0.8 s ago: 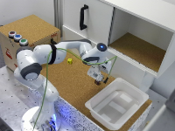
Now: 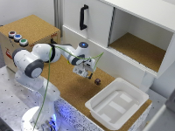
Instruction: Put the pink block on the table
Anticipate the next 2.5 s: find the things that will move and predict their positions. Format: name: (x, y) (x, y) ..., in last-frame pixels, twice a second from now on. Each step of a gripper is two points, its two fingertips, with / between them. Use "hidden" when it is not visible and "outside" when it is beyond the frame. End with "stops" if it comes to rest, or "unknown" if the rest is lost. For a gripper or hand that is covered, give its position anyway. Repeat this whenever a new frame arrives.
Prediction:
gripper: (86, 71)/(83, 69) (84, 72)/(81, 71) (88, 69)/(80, 65) (87, 65)/(79, 62) stops

